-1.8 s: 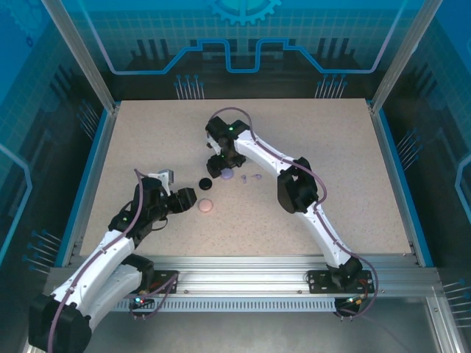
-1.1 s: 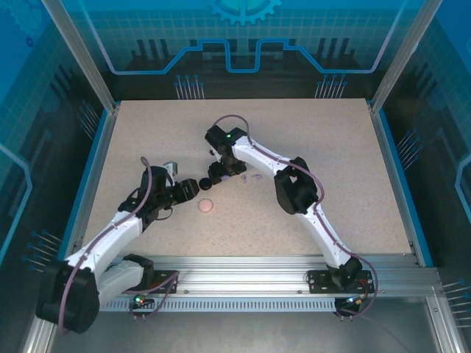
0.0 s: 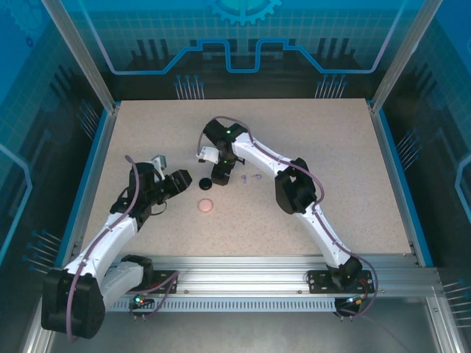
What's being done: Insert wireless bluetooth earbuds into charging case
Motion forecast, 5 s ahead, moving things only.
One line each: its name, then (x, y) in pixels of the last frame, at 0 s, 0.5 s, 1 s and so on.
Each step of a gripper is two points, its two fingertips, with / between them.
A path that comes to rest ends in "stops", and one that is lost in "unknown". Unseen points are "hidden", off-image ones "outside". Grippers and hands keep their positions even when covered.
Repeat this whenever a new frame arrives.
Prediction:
purple charging case: (227, 174) (227, 174) (227, 174) hidden hidden (238, 171) (237, 173) (236, 175) (236, 174) (236, 174) (237, 170)
robot's left gripper: (177, 180)/(189, 175) (174, 183)/(186, 177) (175, 183)/(186, 178) (175, 183)/(186, 178) (176, 183)/(187, 178) (195, 175)/(202, 169) (223, 173)/(229, 167) (226, 176)/(232, 171) (237, 177)/(240, 174) (237, 173)/(239, 172) (238, 167)/(240, 170)
robot's right gripper: (220, 180)/(227, 162) (220, 180)/(227, 163) (221, 181)/(227, 166) (222, 182)/(226, 170) (229, 181)/(232, 172) (238, 176)/(242, 165) (239, 182)/(242, 171) (236, 183)/(239, 172) (235, 182)/(238, 171) (242, 183)/(250, 162) (260, 182)/(265, 160)

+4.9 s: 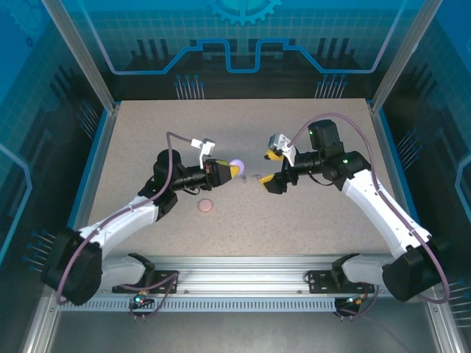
purple charging case: (236, 167) (242, 181) (244, 184) stops
robot's left gripper: (236, 165)/(238, 167) (242, 177)/(243, 182) (244, 181)/(245, 186) (244, 183)/(245, 188) (243, 177)/(246, 191) (245, 176)/(248, 191) (246, 180)/(248, 186) (247, 186)/(248, 191) stops
robot's right gripper: (260, 179)/(267, 158) (260, 192)/(259, 171) (251, 191)/(250, 177) (249, 188)/(249, 182) (253, 184)/(253, 178) (252, 184)/(252, 178) (252, 186)/(252, 176) (255, 190)/(259, 168) (250, 188)/(255, 168) (251, 182)/(258, 162) (252, 177)/(260, 158)

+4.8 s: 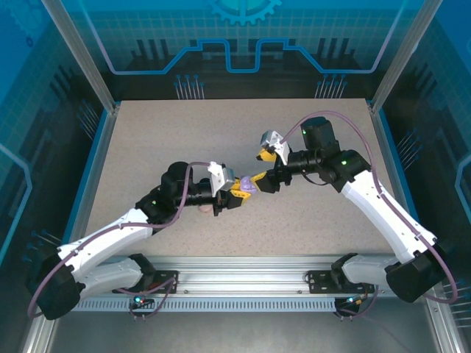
purple charging case: (248, 185) (244, 183) (238, 182) (230, 184) (226, 186) stops
robot's left gripper: (248, 187)/(250, 192) (245, 185)/(246, 190) (237, 184)/(239, 189) (228, 186)/(231, 191) (224, 188)/(227, 193) stops
robot's right gripper: (252, 178)/(259, 159) (263, 164)/(279, 143) (273, 154)/(295, 153) (255, 157)/(273, 156) (254, 167)/(268, 165) (252, 169)/(270, 165) (252, 174)/(275, 168) (253, 175)/(276, 169) (261, 179)/(284, 173) (256, 174)/(275, 170) (256, 174)/(268, 170)

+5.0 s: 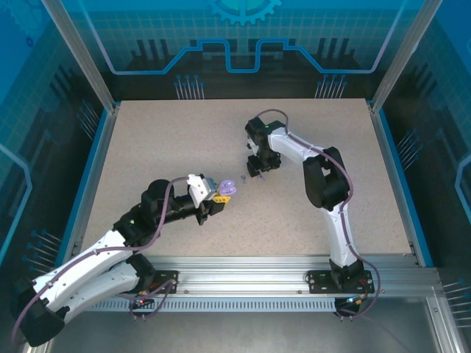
purple charging case: (227, 188) (227, 188) (227, 188) (227, 188) (230, 185) (237, 178) (246, 173) stops
purple earbud: (261, 176) (261, 176) (261, 176) hidden hidden hidden (254, 168) (252, 168) (249, 169) stops
robot's left gripper: (226, 190)/(228, 195) (225, 190)/(228, 195) (225, 190)/(228, 195) (225, 190)/(228, 195) (227, 186)/(230, 191) (236, 179)/(239, 182) (246, 174)/(249, 178) stops
robot's right gripper: (256, 174)/(268, 170) (256, 176)/(264, 174) (257, 177)/(264, 175) (258, 178)/(262, 176) (260, 168)/(265, 168) (265, 157)/(269, 158) (260, 162)/(263, 164) (255, 160)/(259, 163) (252, 161)/(256, 164) (250, 163)/(254, 165) (248, 164)/(255, 167)

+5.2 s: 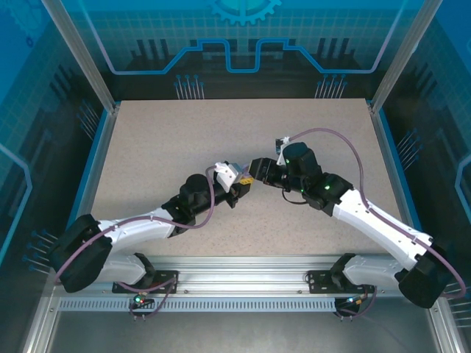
purple charging case: (248, 172) (241, 168) (220, 171) (218, 173) (216, 174) (215, 175) (215, 176) (215, 176) (220, 176) (230, 176) (236, 174)
purple earbud: (248, 172) (242, 168) (222, 171) (220, 173) (218, 174) (217, 175) (216, 176) (216, 176) (222, 176) (231, 176) (237, 174)
purple earbud: hidden hidden (244, 179) (244, 179) (244, 179) (244, 179) (244, 179) hidden hidden hidden (238, 168)
robot's left gripper: (248, 172)/(251, 176) (240, 170)/(244, 173) (220, 173)/(224, 177) (214, 177)/(218, 181) (214, 177)/(218, 181) (214, 178)/(218, 182) (214, 178)/(218, 182) (214, 178)/(218, 182) (217, 178)/(221, 182) (230, 179)/(234, 182) (237, 174)/(240, 178)
robot's right gripper: (252, 165)/(260, 169) (265, 165)/(289, 168) (252, 180)/(271, 180) (241, 178)/(252, 177) (238, 178)/(248, 177) (238, 178)/(246, 177) (239, 178)/(245, 177) (240, 177)/(245, 177) (246, 171)/(251, 171) (250, 160)/(255, 159) (235, 169)/(239, 167)

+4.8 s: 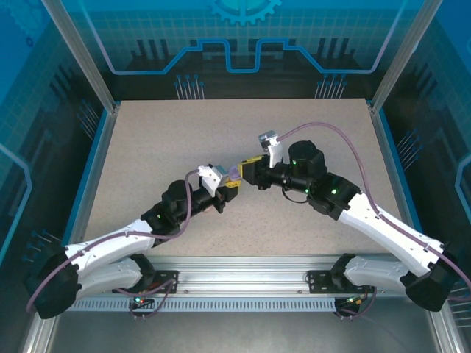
robot's right gripper: (240, 165)/(244, 163) (233, 171)/(237, 168) (233, 169)/(237, 167) (232, 170)/(237, 167) (232, 172)/(239, 168) (241, 167)/(253, 160) (238, 172)/(258, 161) (234, 170)/(255, 159) (234, 170)/(255, 158) (238, 167)/(259, 156) (239, 165)/(260, 158)

